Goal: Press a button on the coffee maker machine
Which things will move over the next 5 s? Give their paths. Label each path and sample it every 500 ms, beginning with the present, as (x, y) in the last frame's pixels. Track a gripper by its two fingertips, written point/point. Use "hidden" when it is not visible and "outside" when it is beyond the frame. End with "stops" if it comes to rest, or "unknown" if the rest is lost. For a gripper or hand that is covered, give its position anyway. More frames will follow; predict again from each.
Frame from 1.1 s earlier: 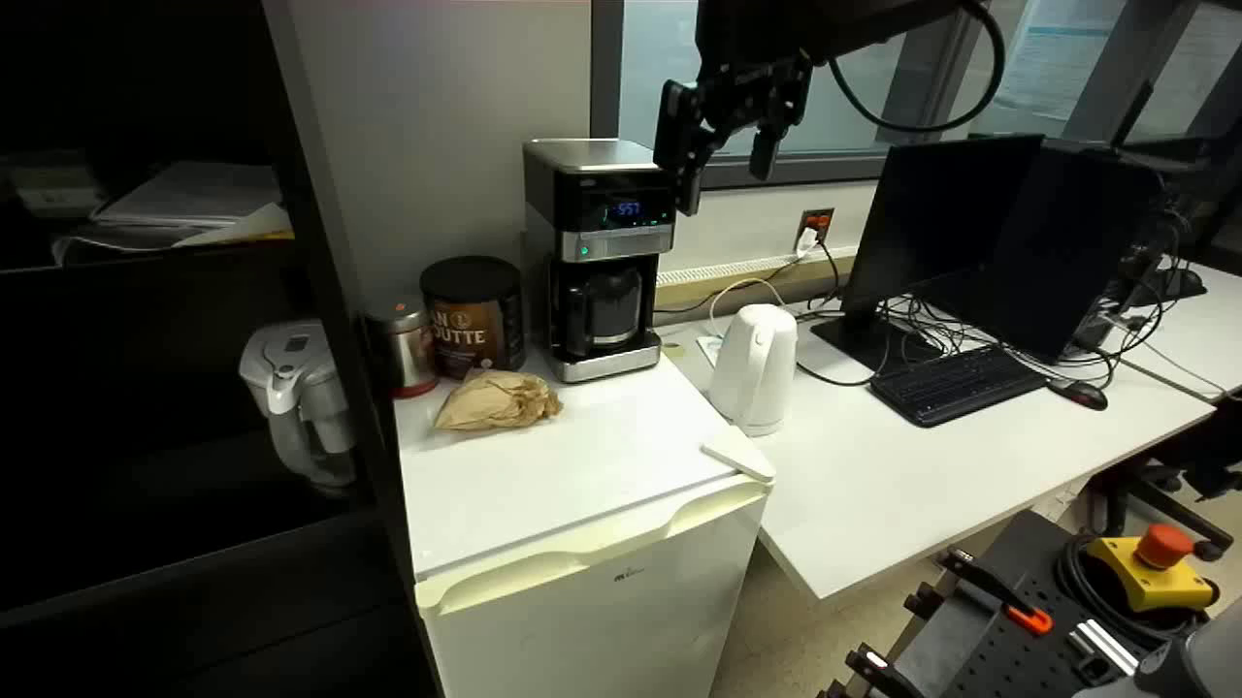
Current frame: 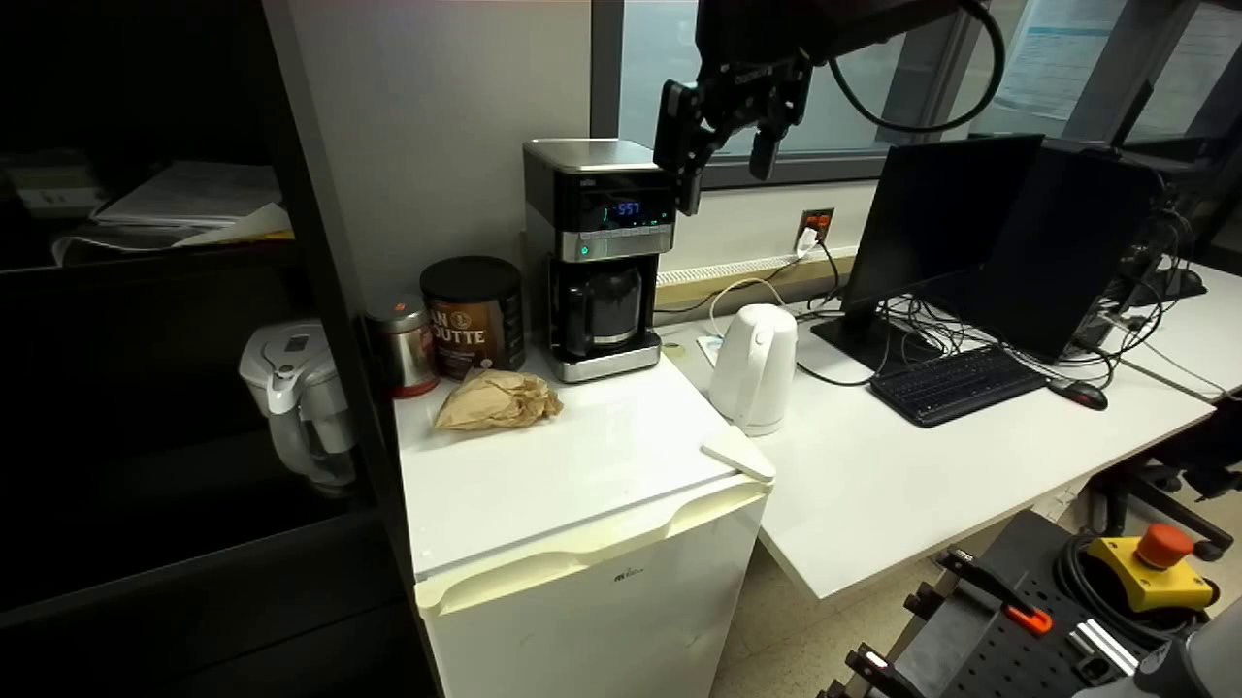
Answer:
gripper: (757, 175)/(689, 208) (757, 176)/(689, 209) (734, 205)/(690, 253) (696, 215)/(678, 274) (648, 229)/(646, 261) (620, 249)/(620, 250) (613, 250)/(613, 251) (612, 253)/(611, 254) (606, 244)/(606, 244) (601, 246)/(600, 246) (594, 247)/(594, 248)

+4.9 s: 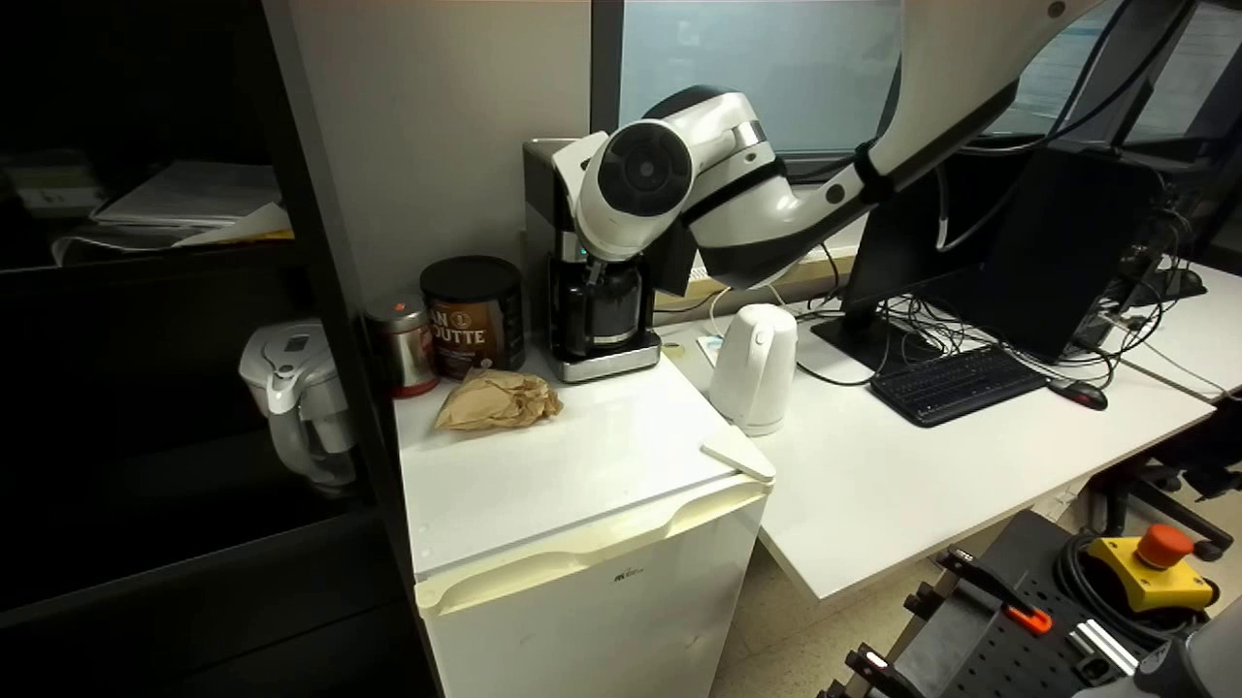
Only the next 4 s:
gripper: (595, 247)/(595, 247) (590, 248)/(589, 249) (586, 250)/(586, 251) (585, 251)/(585, 251) (591, 257)/(591, 257) (601, 261)/(601, 262) (619, 266)/(619, 266) (659, 308)/(659, 309) (711, 385)/(711, 385)

